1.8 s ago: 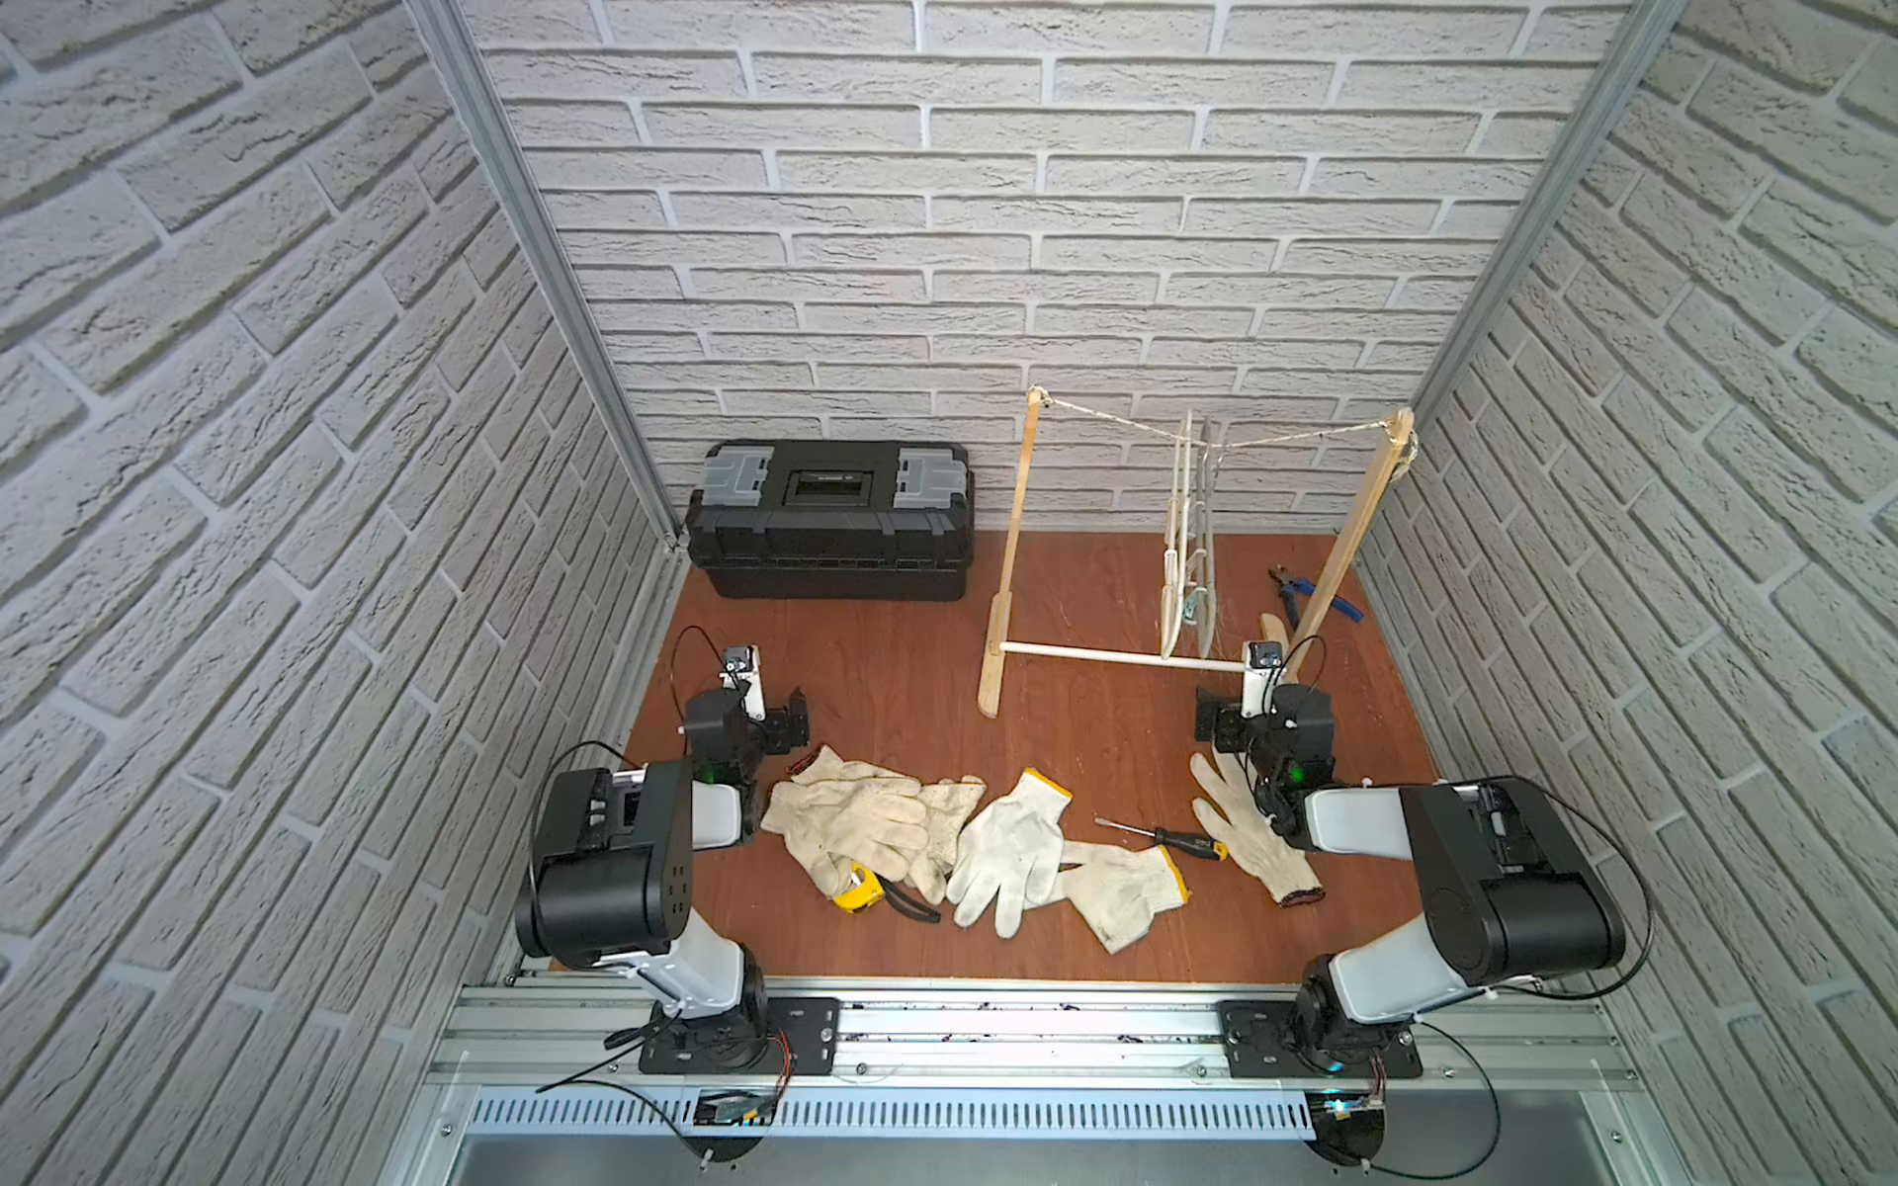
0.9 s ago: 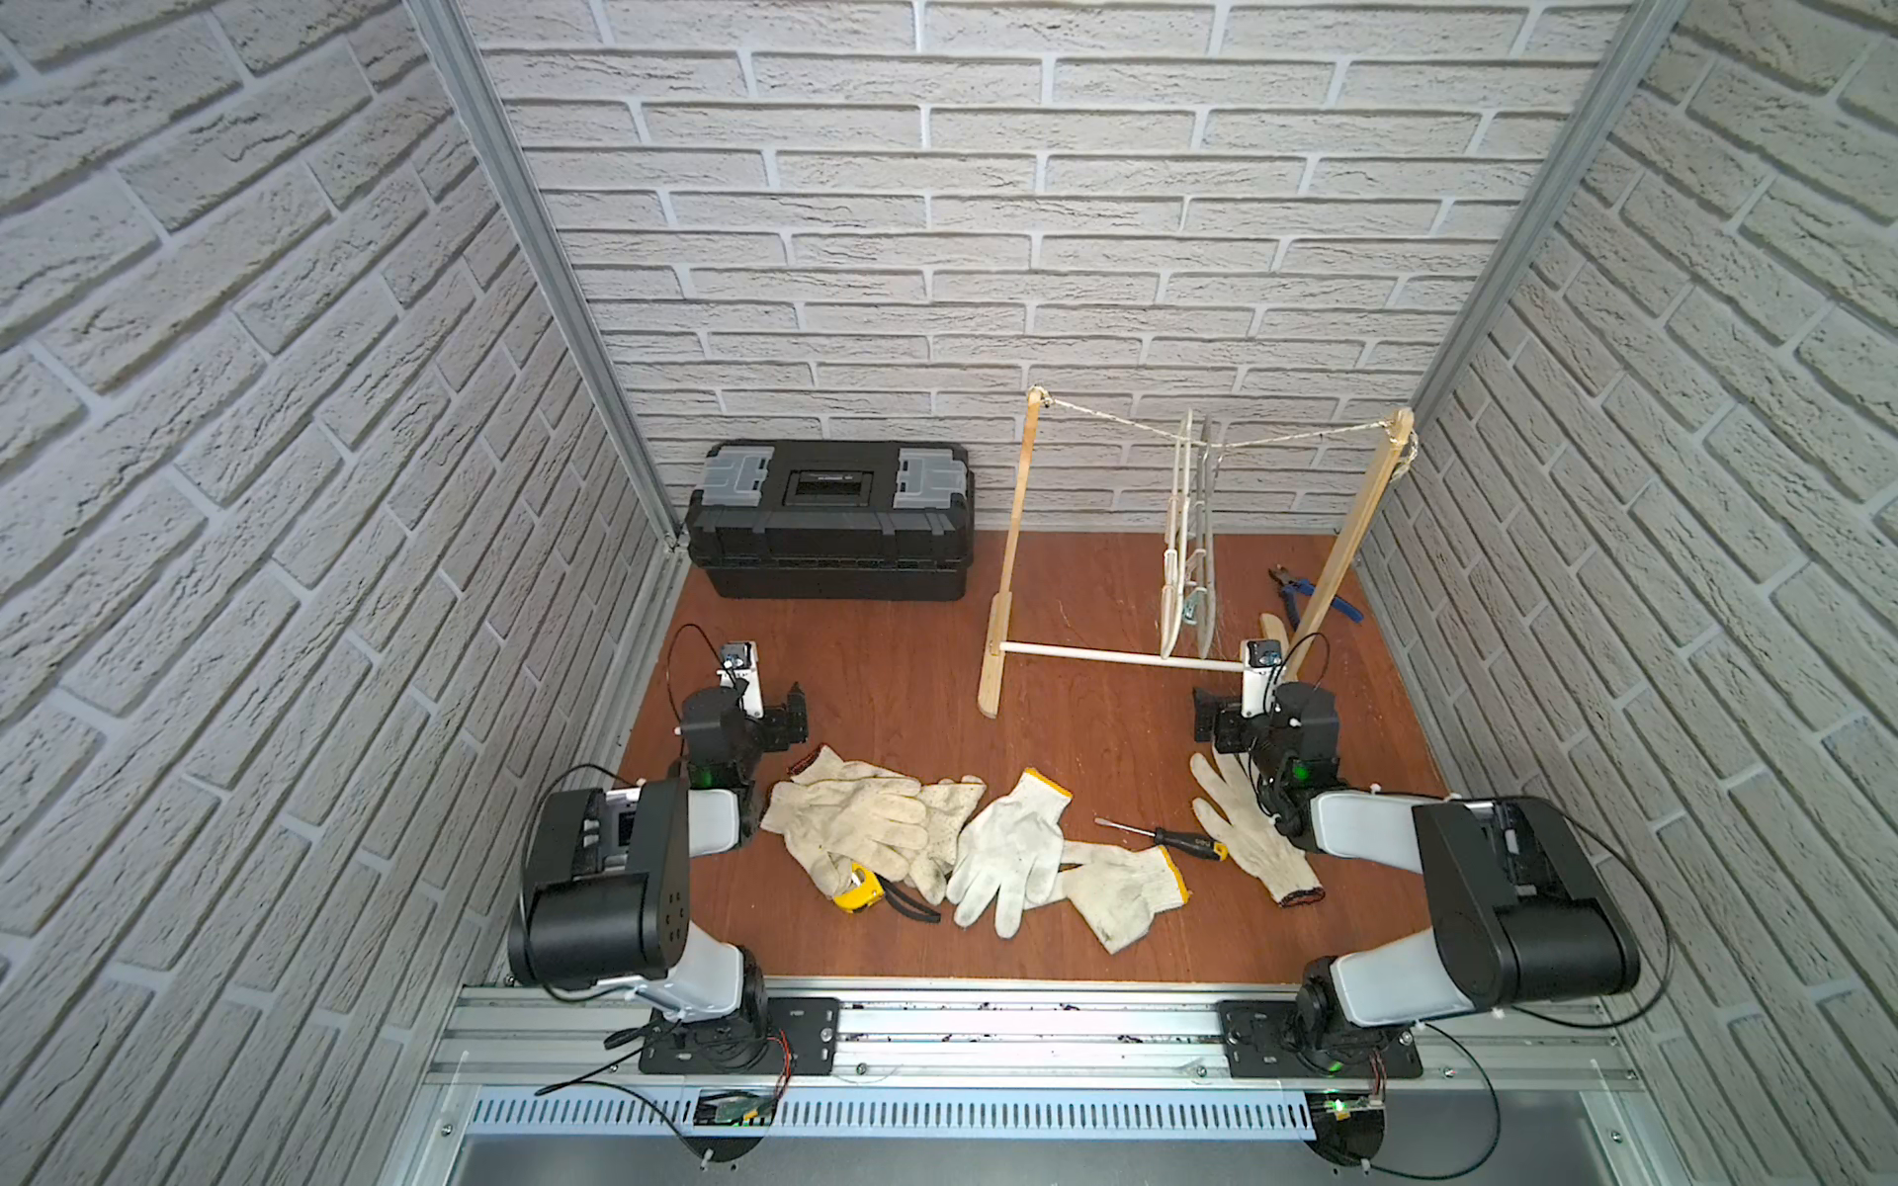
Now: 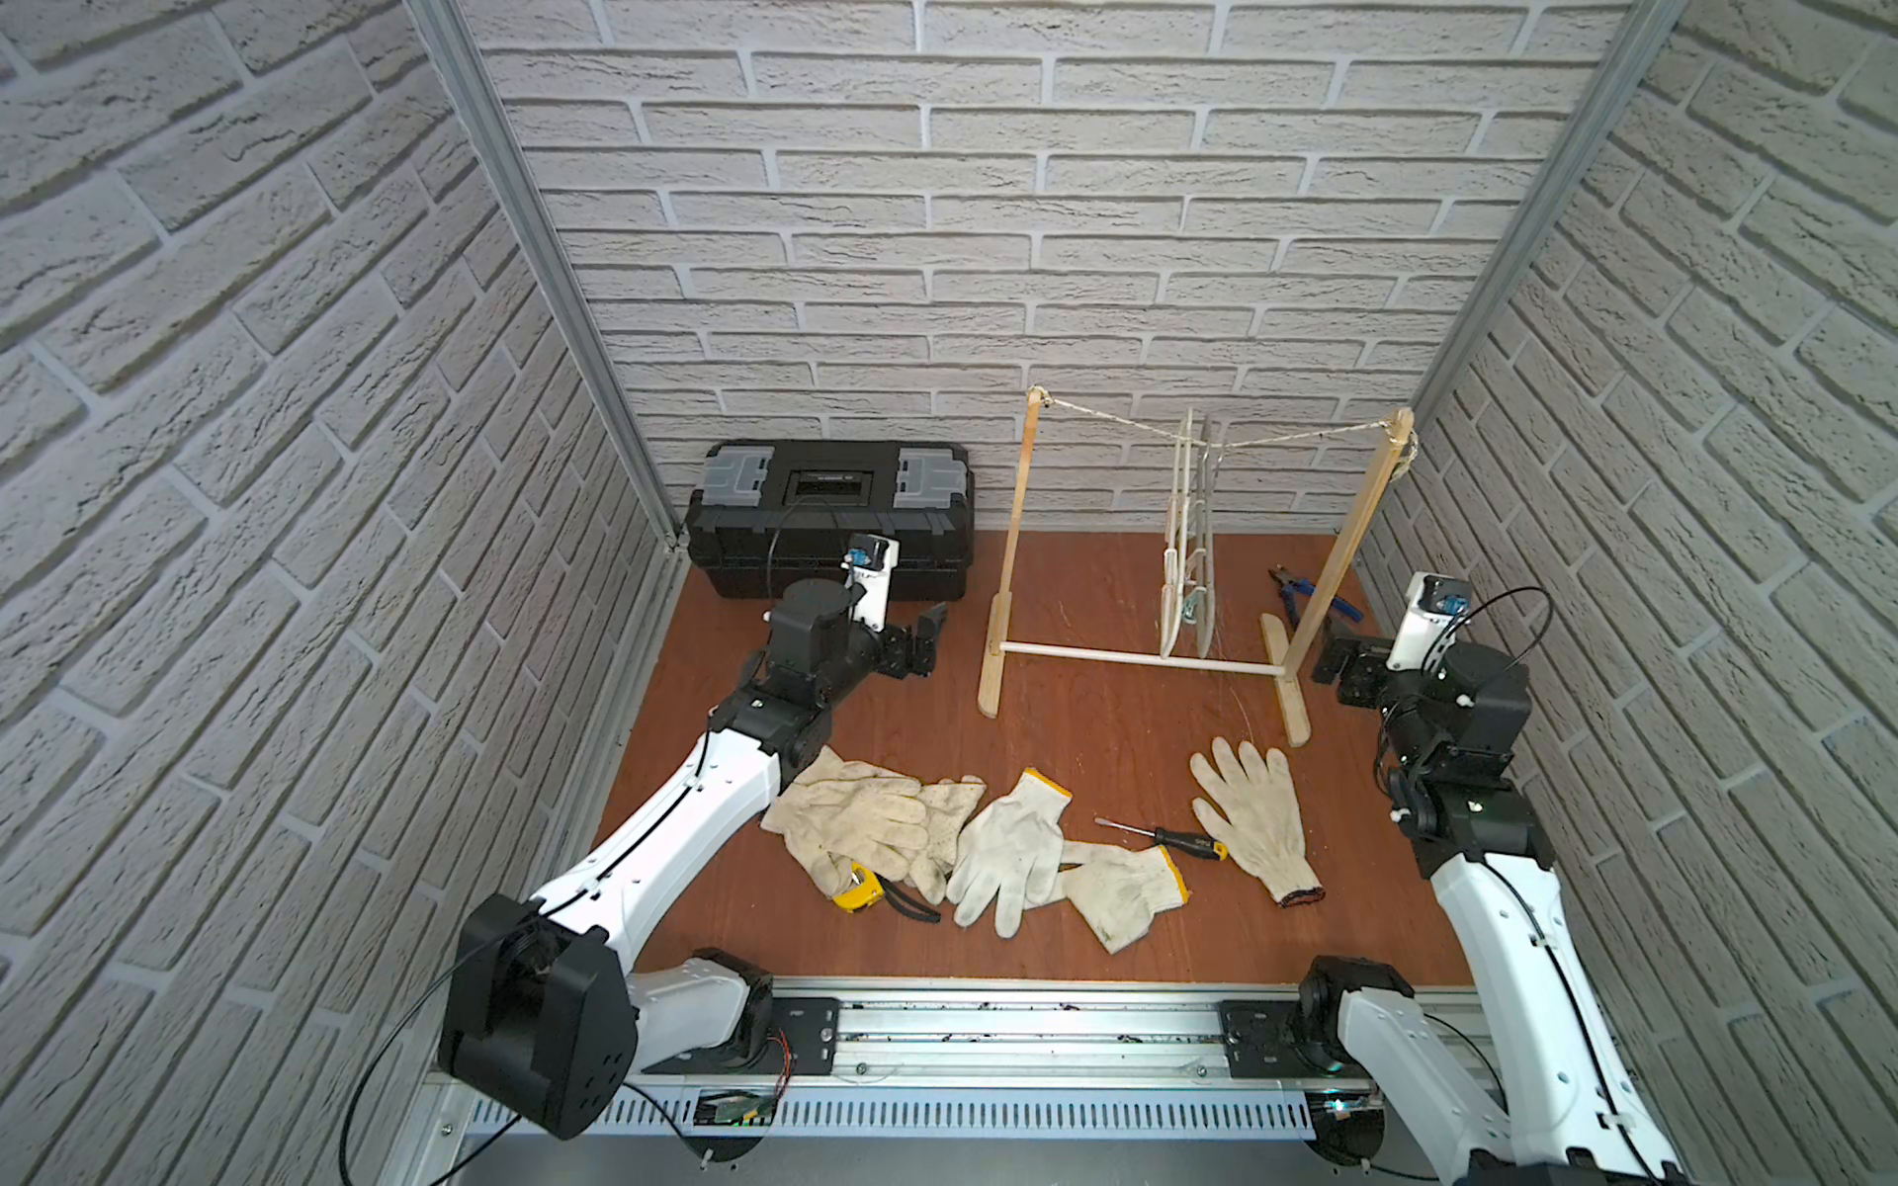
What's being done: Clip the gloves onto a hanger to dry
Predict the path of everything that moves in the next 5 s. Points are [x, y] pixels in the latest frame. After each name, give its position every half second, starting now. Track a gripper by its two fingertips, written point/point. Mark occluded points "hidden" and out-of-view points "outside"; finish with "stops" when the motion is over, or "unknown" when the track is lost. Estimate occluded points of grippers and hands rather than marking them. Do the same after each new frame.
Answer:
wooden drying rack with string: [1180, 563] [1180, 563] [1180, 563] [1180, 563] [1183, 563] [1174, 563] [1129, 582] [1057, 587] [1005, 586] stops
cream hanger with clips: [1174, 546] [1174, 546] [1174, 546] [1174, 546] [1177, 546] [1170, 546] [1123, 560] [1048, 560] [997, 558] stops
grey hanger with clips: [1204, 543] [1204, 543] [1204, 543] [1204, 543] [1206, 543] [1198, 545] [1145, 560] [1072, 560] [1024, 557] [1017, 554] [1007, 554]
robot's left gripper: [872, 591]/[942, 611] [944, 549]/[1008, 574] [961, 521]/[1020, 544] [979, 511]/[1036, 534] [996, 505]/[1033, 518] [1008, 509]/[1019, 514] [959, 535]/[970, 538] [868, 552]/[879, 553] [814, 549]/[825, 550] [804, 557]/[832, 559] [773, 586]/[851, 592]
robot's right gripper: [1330, 618]/[1419, 631] [1345, 553]/[1415, 556] [1345, 523]/[1391, 521] [1348, 519]/[1371, 517] [1347, 516]/[1360, 514] [1340, 519]/[1353, 517] [1293, 530]/[1305, 527] [1207, 537]/[1220, 533] [1155, 543]/[1170, 539] [1148, 565]/[1182, 554] [1147, 590]/[1203, 570]

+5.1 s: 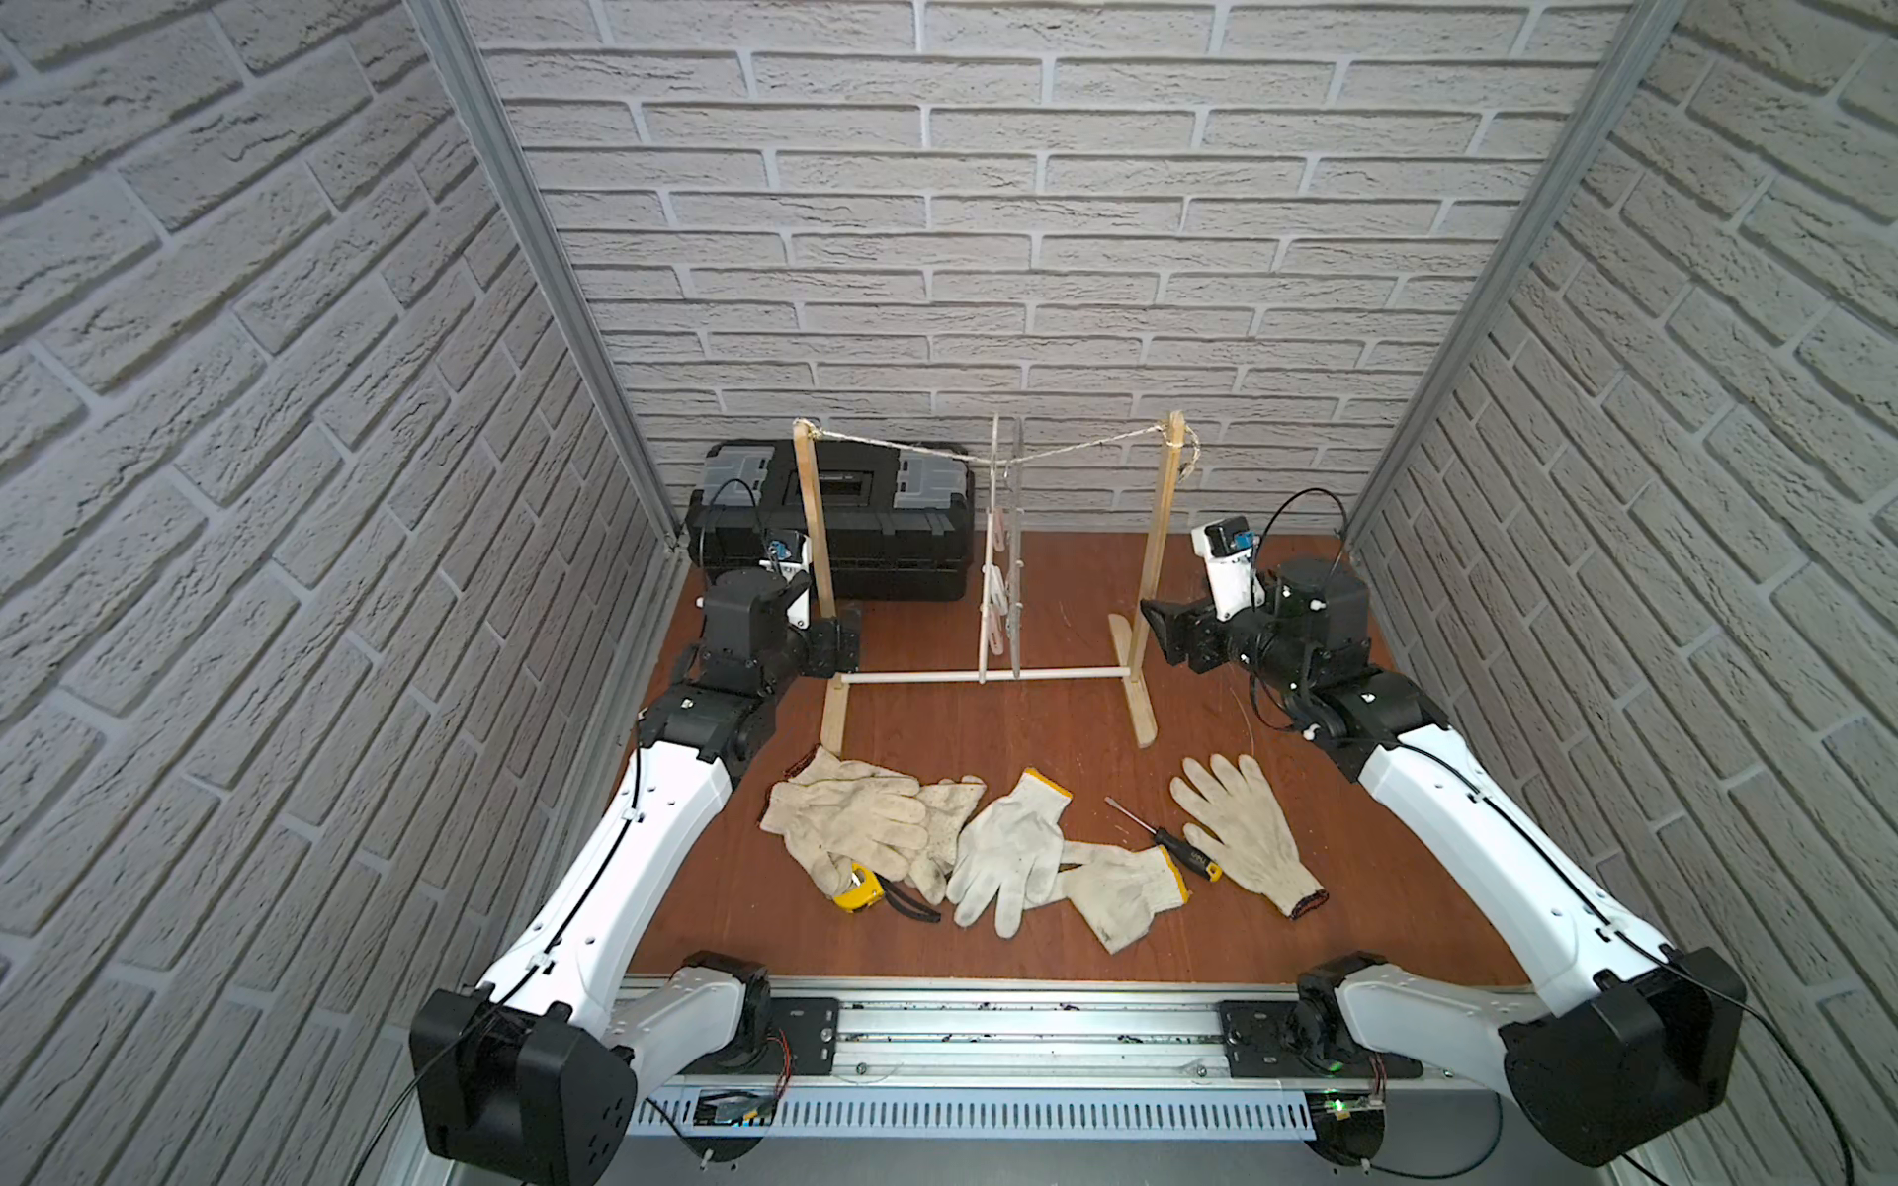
grey hanger with clips: [1014, 554] [1016, 554] [1013, 554] [1012, 551] [1020, 547] [1094, 538] [1125, 530] stops
robot's left gripper: [771, 605]/[850, 611] [795, 660]/[874, 662] [870, 667]/[944, 675] [879, 664]/[953, 671] [878, 664]/[952, 670] [871, 663]/[945, 670] [821, 699]/[898, 702] [755, 796]/[819, 769] [737, 847]/[781, 814] [752, 830]/[782, 808] [772, 808]/[774, 807]
robot's right gripper: [1143, 604]/[1196, 582] [1111, 647]/[1161, 626] [1012, 595]/[1058, 584] [1004, 586]/[1026, 581] [1026, 578]/[1028, 577] [1110, 567]/[1113, 567] [1169, 561]/[1181, 559] [1154, 580]/[1201, 570] [1092, 684]/[1132, 656] [1008, 721]/[1044, 689] [1000, 725]/[1036, 693]

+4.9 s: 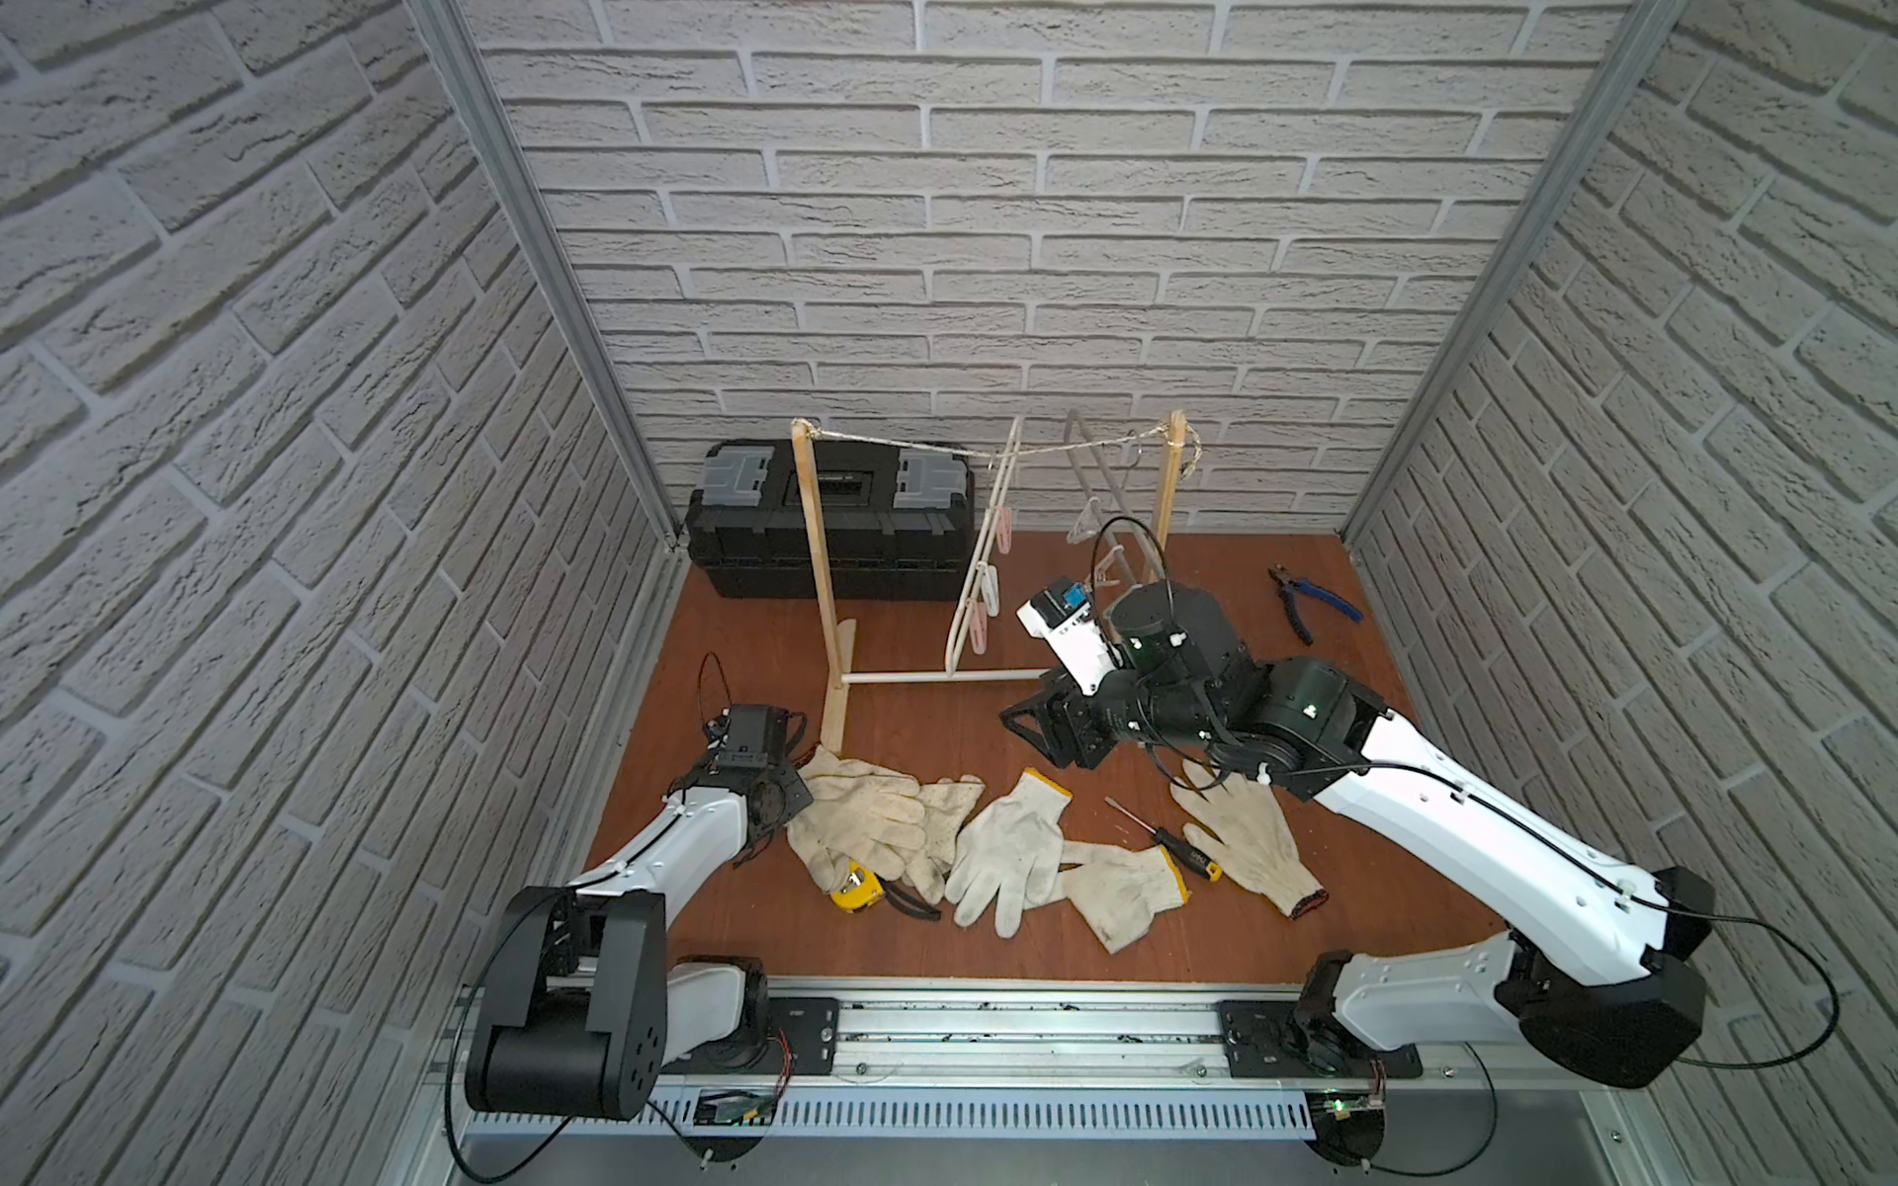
beige work glove: [842, 812] [824, 765] [907, 729] [914, 723] [921, 716] [940, 728] [1016, 787] [1054, 735] [1046, 663] [1028, 604] [1013, 588]
robot's left gripper: [773, 807]/[775, 806] [768, 710]/[771, 709] [878, 664]/[881, 666] [899, 658]/[901, 660] [902, 649]/[905, 652] [889, 630]/[921, 666] [855, 599]/[922, 658] [873, 593]/[936, 634] [873, 584]/[939, 604] [898, 565]/[963, 580] [915, 549]/[979, 563]
robot's right gripper: [1003, 719]/[1039, 686] [982, 739]/[1014, 706] [937, 712]/[960, 666] [913, 674]/[935, 632] [914, 659]/[923, 641] [928, 667]/[928, 666] [996, 757]/[996, 756] [1061, 679]/[1062, 679] [1036, 591]/[1038, 590] [1025, 545]/[1026, 545] [1012, 519]/[1014, 519]

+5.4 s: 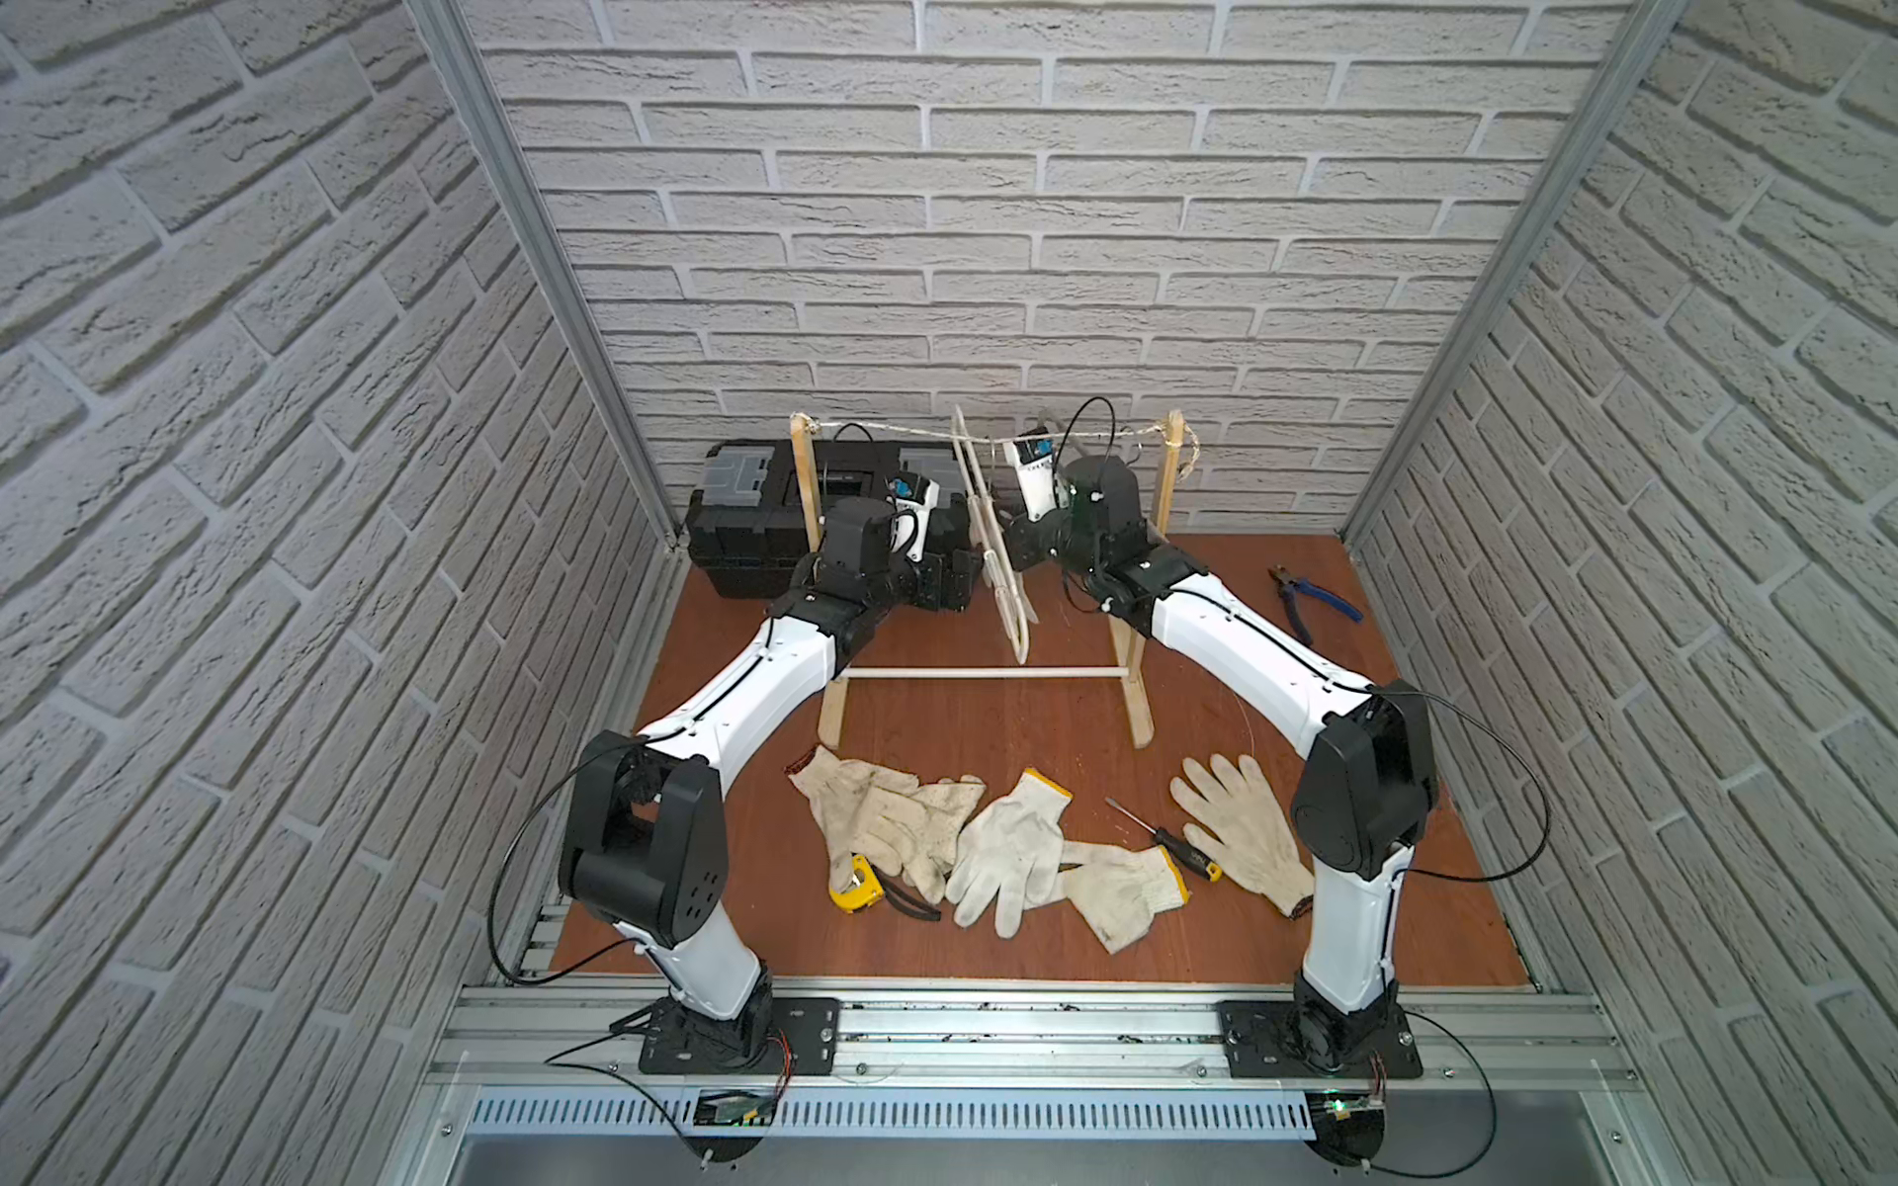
beige work glove: [1005, 578] [976, 584] [964, 590] [967, 593] [976, 593] [985, 593] [989, 593] [991, 594] [995, 604] [1013, 640] [1007, 653]
robot's left gripper: [918, 546]/[980, 561] [888, 531]/[945, 545] [887, 545]/[937, 553] [907, 532]/[946, 538] [929, 538]/[958, 546] [943, 531]/[968, 545] [947, 531]/[968, 544] [951, 524]/[967, 536] [955, 527]/[963, 534] [961, 548]/[967, 554] [969, 567]/[974, 573]
robot's right gripper: [994, 506]/[995, 506] [965, 525]/[966, 524] [954, 533]/[956, 532] [955, 533]/[957, 533] [959, 535]/[960, 534] [964, 530]/[965, 529] [966, 533]/[967, 532] [968, 530]/[968, 529] [981, 547]/[982, 546] [993, 597]/[994, 596] [982, 611]/[983, 610]

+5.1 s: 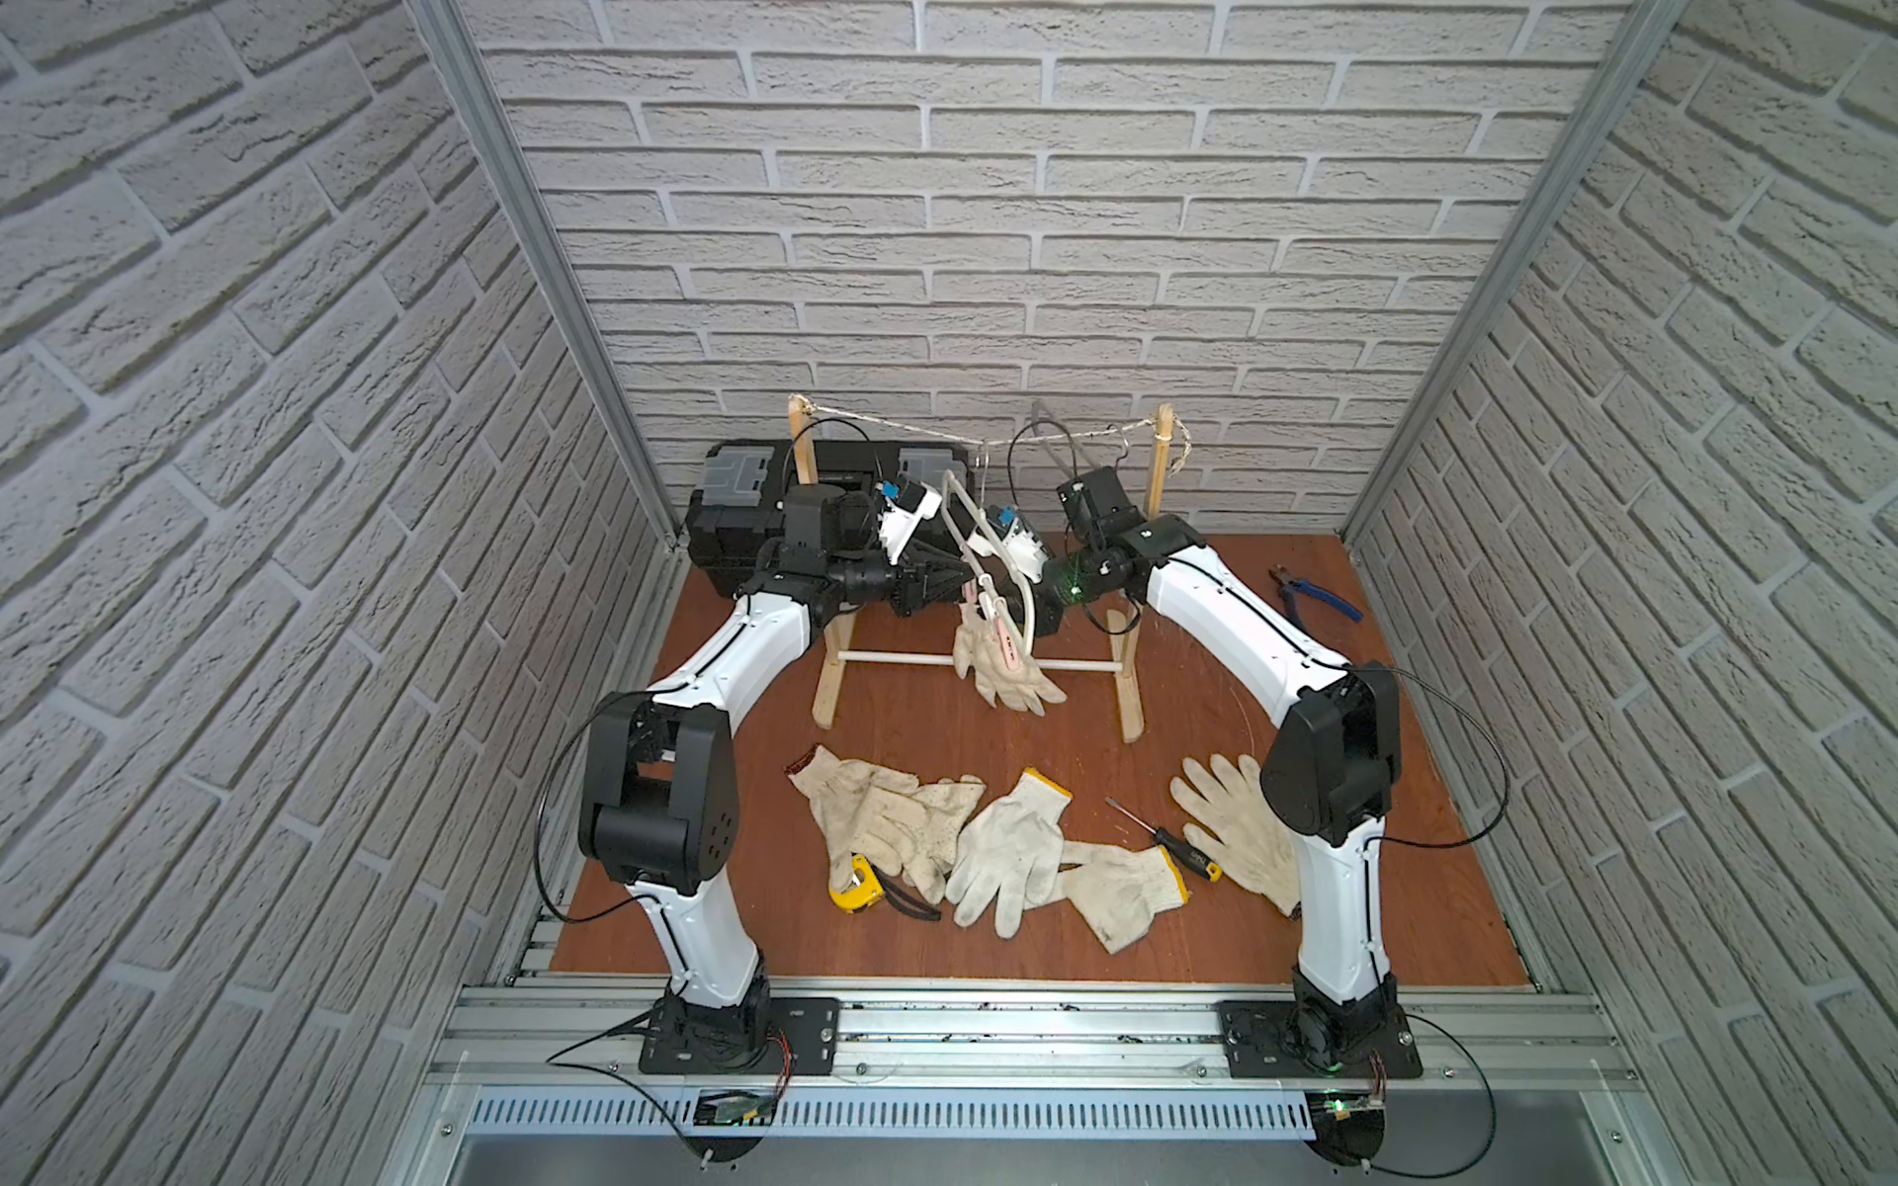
grey hanger with clips: [1103, 510] [1106, 510] [1109, 510] [1111, 510] [1112, 510] [1113, 510] [1115, 510] [1119, 514] [1127, 518] [1138, 521] [1144, 523]
beige work glove: [1005, 655] [1001, 654] [996, 652] [995, 651] [994, 648] [996, 639] [1000, 628] [1018, 619] [1021, 611] [1012, 602] [995, 596]
robot's left gripper: [969, 568]/[974, 575] [973, 567]/[978, 574] [977, 570]/[981, 577] [977, 572]/[981, 580] [975, 571]/[980, 578] [974, 569]/[981, 579] [960, 561]/[984, 590] [909, 582]/[954, 605] [850, 649]/[909, 665] [774, 782]/[830, 774] [766, 788]/[803, 772]
robot's right gripper: [982, 613]/[982, 612] [983, 604]/[983, 603] [986, 601]/[986, 600] [986, 599]/[986, 598] [987, 596]/[988, 595] [987, 593]/[988, 592] [987, 588]/[997, 575] [996, 588]/[1018, 563] [1004, 574]/[1046, 539] [1007, 589]/[1052, 555] [1025, 626]/[1070, 592]

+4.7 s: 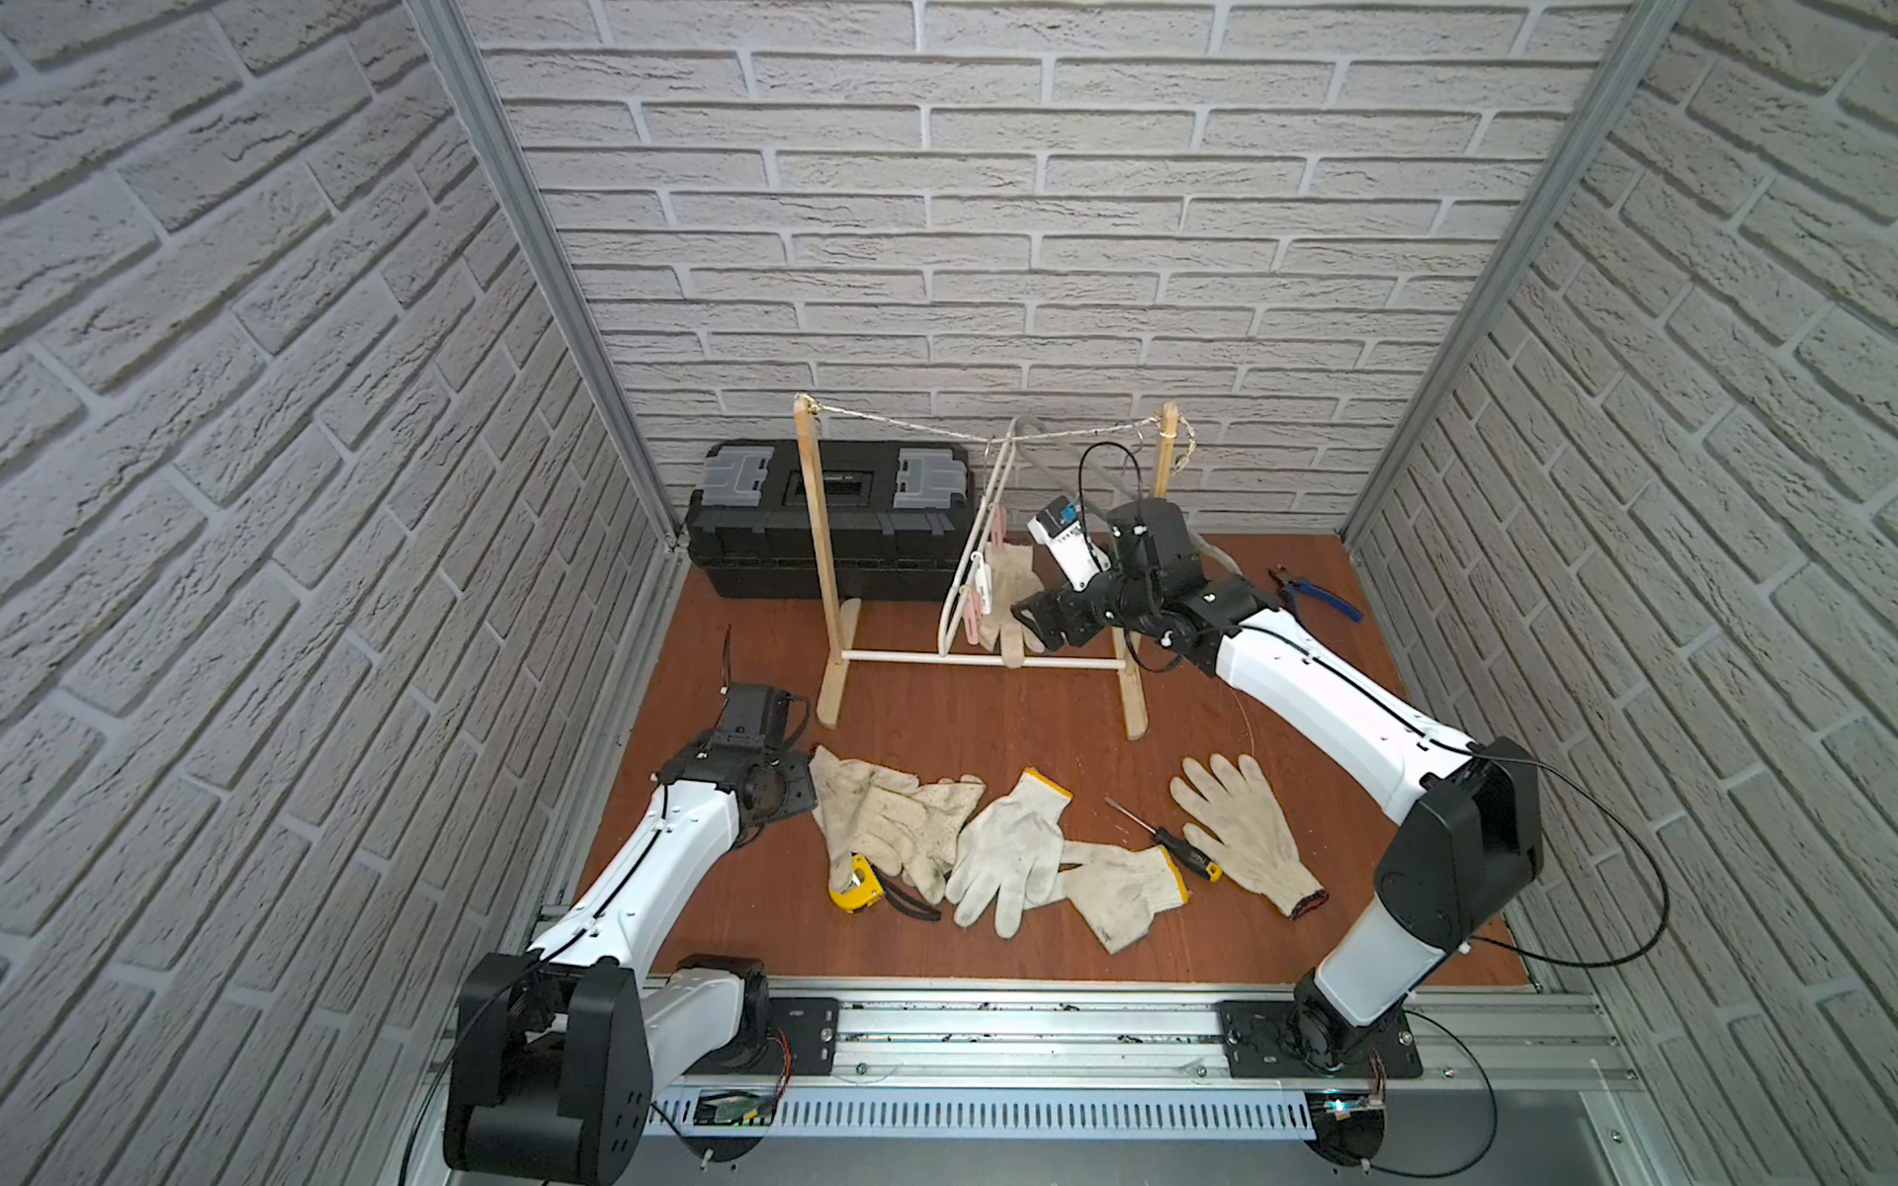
beige work glove: [857, 804] [859, 806] [860, 790] [901, 785] [975, 785] [1009, 785] [1017, 762] [1036, 720] [1042, 661] [1042, 618] [1038, 608]
robot's left gripper: [755, 805]/[801, 789] [777, 787]/[806, 775] [795, 760]/[797, 759] [913, 716]/[915, 718] [1002, 736]/[1003, 737] [1014, 730]/[1016, 731] [988, 712]/[1001, 727] [890, 631]/[927, 652] [919, 596]/[960, 610] [958, 574]/[995, 592] [974, 572]/[1009, 588]
robot's right gripper: [1014, 610]/[1058, 575] [1028, 629]/[1074, 594] [1036, 645]/[1079, 609] [1049, 733]/[1082, 699] [1032, 783]/[1052, 749] [1029, 753]/[1034, 732] [1033, 745]/[1033, 743] [1036, 681]/[1038, 679] [1046, 601]/[1047, 600] [1030, 561]/[1032, 560] [1023, 560]/[1024, 559]

